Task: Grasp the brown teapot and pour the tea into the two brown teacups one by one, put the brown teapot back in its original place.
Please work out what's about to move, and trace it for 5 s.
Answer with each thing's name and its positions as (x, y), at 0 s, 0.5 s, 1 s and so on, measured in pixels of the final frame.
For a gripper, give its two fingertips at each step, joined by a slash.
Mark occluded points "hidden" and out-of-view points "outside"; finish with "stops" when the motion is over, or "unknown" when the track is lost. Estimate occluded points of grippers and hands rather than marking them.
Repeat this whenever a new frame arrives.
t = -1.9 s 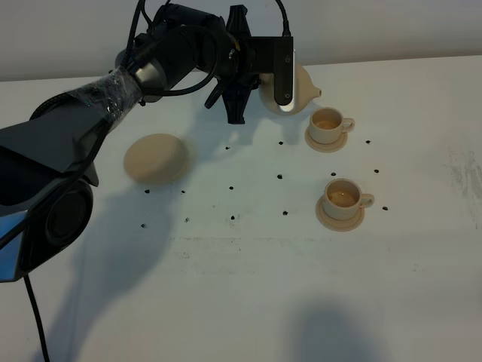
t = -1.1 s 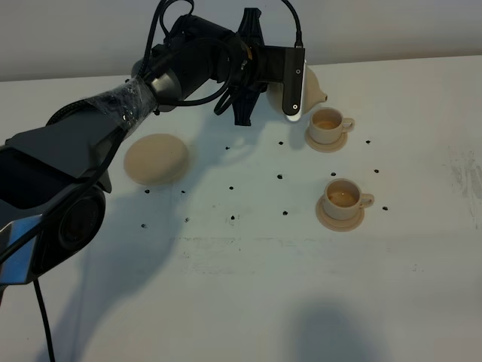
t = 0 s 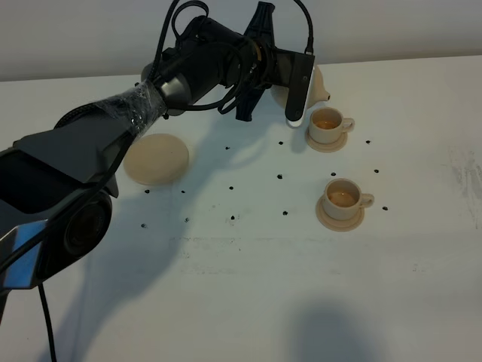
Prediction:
brown teapot: (297, 87) (297, 86) (297, 86) (297, 85) (298, 84) (298, 82) (294, 78) (296, 78) stops
black robot gripper: (270, 84)/(270, 75) (271, 79)/(273, 71) (270, 78)/(273, 70) (271, 76)/(273, 69) (271, 75)/(274, 68) (271, 73)/(274, 65) (269, 70)/(271, 62) (270, 69)/(272, 62) (273, 68)/(275, 60) stops

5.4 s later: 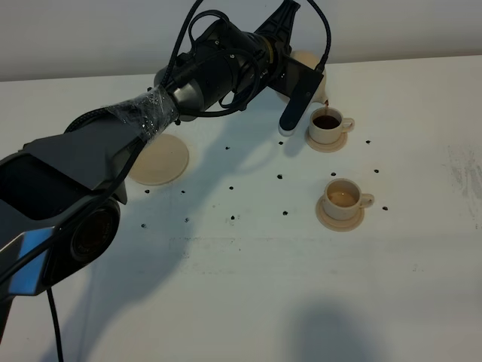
brown teapot: (300, 78) (300, 83) (300, 88) (294, 87) (285, 94) (278, 115) (278, 134) (294, 127) (308, 128) (301, 148) (294, 161)
black robot gripper: (275, 66)/(279, 60) (274, 74)/(276, 67) (272, 82)/(274, 74) (265, 90)/(264, 82) (255, 105)/(251, 98) (250, 130)/(244, 123) (252, 148)/(246, 141) (267, 139)/(262, 132) (279, 139)/(275, 132) (272, 158)/(268, 150) (262, 164)/(261, 156)

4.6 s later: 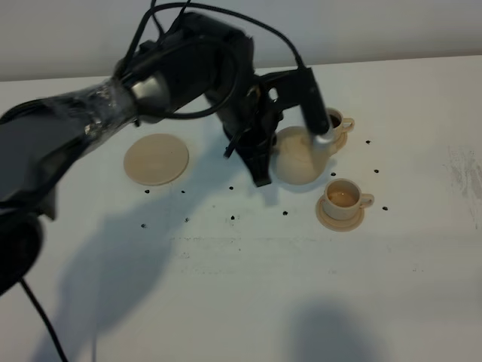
brown teapot: (297, 155) (293, 163) (293, 163) (301, 159) (301, 159) (304, 155) (307, 155) (312, 154) (315, 155) stops
black robot gripper: (268, 164)/(264, 156) (260, 164)/(260, 155) (262, 158)/(264, 149) (270, 151)/(273, 142) (273, 147)/(276, 139) (277, 141)/(282, 133) (281, 139)/(286, 132) (286, 136)/(291, 129) (290, 136)/(296, 130) stops

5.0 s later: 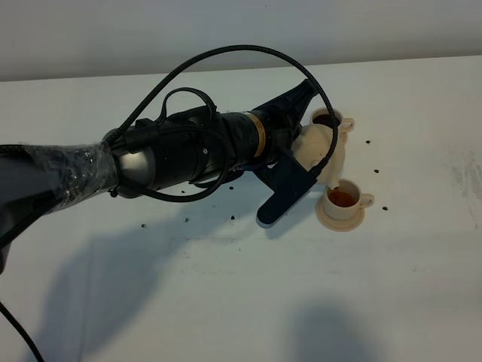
brown teapot: (316, 154) (316, 149) (316, 147) (317, 146) stops
black robot gripper: (291, 134)/(297, 128) (291, 131)/(297, 125) (291, 128)/(297, 122) (293, 126)/(299, 121) (294, 124)/(301, 119) (297, 124)/(303, 119) stops

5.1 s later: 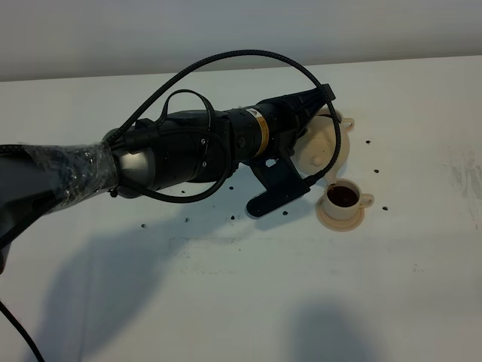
brown teapot: (320, 146) (322, 146) (322, 145) (301, 138) (264, 134) (266, 191) (272, 223) (237, 192) (166, 141) (134, 139) (141, 148)
black robot gripper: (299, 123)/(307, 119) (299, 125)/(307, 120) (294, 130)/(300, 123) (269, 137)/(270, 129) (232, 149)/(227, 140) (240, 213)/(234, 206) (247, 242)/(240, 235) (214, 213)/(206, 207) (147, 164)/(138, 160) (117, 163)/(108, 160) (125, 170)/(116, 167)

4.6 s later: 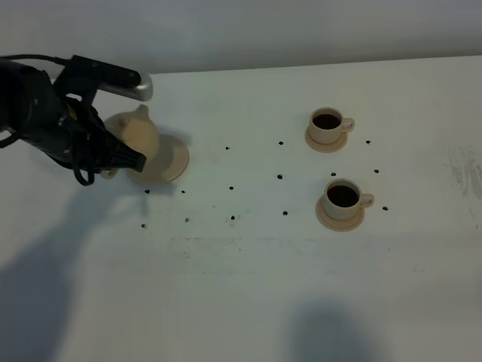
brown teapot: (130, 140) (145, 151) (143, 154) stops
black robot gripper: (114, 164)/(105, 161) (130, 173)/(121, 170) (129, 175)/(120, 172) (132, 175)/(117, 171) (131, 167)/(106, 163) (108, 139)/(78, 138) (36, 176)/(15, 172) outside outside outside outside

